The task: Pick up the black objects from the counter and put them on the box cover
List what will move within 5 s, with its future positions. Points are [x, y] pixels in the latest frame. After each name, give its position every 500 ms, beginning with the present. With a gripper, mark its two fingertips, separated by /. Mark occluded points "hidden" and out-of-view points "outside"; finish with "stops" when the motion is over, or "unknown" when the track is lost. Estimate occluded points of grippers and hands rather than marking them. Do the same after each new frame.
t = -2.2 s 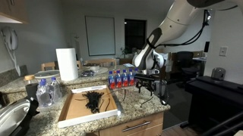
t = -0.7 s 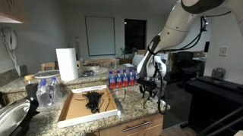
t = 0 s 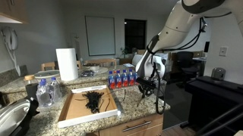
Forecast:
black cable tie: [140, 100] [137, 96] [129, 88] [117, 86] [107, 86] [100, 89] [100, 98] [100, 104] stops
gripper: [143, 98]/[143, 98] [140, 93]/[140, 93] [132, 85]/[131, 84] [118, 82]/[118, 81] [107, 84]/[106, 84] [101, 81]/[101, 81] [99, 85]/[96, 84] [100, 83]/[92, 82] [106, 81]/[97, 79] [108, 87]/[101, 83] [114, 91]/[109, 86]

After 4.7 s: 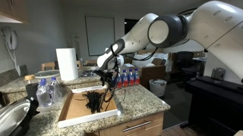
black cable tie: [113, 92] [113, 92] [113, 92] [113, 92] [113, 92] [112, 92] [111, 92] [109, 92] [107, 87] [104, 80] [103, 75]
gripper: [110, 91]/[104, 86] [116, 88]/[111, 82] [117, 91]/[112, 84] [121, 94]/[116, 87] [121, 92]/[116, 86] [119, 91]/[115, 85] [115, 92]/[113, 89] [114, 91]/[114, 91] [114, 81]/[114, 81] [110, 72]/[110, 71] [108, 68]/[107, 68]

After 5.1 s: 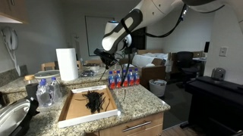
black cable tie: [103, 74] [101, 84] [99, 89] [98, 95] [98, 98] stops
gripper: [107, 69]/[107, 69] [103, 79]/[102, 79] [101, 85]/[100, 85] [99, 87]/[96, 87] [101, 86]/[93, 87] [106, 80]/[95, 80] [114, 74]/[103, 73] [129, 78]/[118, 77] [139, 81]/[129, 81] [138, 82]/[128, 82] [133, 88]/[124, 89]

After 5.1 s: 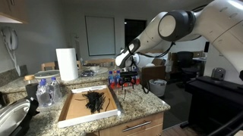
gripper: [133, 89]/[123, 89] [129, 92]/[120, 93] [125, 93]/[119, 93] [121, 93]/[121, 93] [121, 93]/[121, 93] [120, 90]/[119, 90] [115, 84]/[115, 84] [114, 85]/[112, 85] [123, 89]/[116, 90] [125, 91]/[115, 93] [126, 93]/[117, 95]

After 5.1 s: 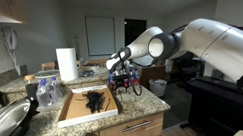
black cable tie: [121, 95] [121, 95] [118, 96] [118, 96] [115, 96] stops
gripper: [126, 93]/[117, 95] [122, 94]/[117, 95] [118, 94]/[118, 94] [117, 94]/[117, 94] [111, 93]/[111, 93] [112, 91]/[112, 91] [115, 93]/[112, 93] [118, 95]/[110, 96] [120, 95]/[111, 96] [123, 94]/[114, 96] [123, 95]/[114, 96]

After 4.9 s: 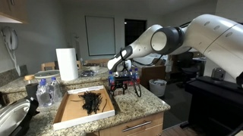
black cable tie: [115, 96] [115, 96] [115, 96] [115, 96] [120, 95] [125, 95] [127, 95] [128, 95] [127, 94] [119, 90] [111, 92]
gripper: [123, 95]/[114, 96] [121, 95]/[112, 96] [122, 95]/[112, 96] [122, 94]/[113, 96] [124, 95]/[120, 96] [125, 96]/[125, 96] [127, 95]/[126, 95] [126, 93]/[125, 93] [126, 89]/[125, 89] [119, 85]/[118, 86] [111, 84]/[110, 85]

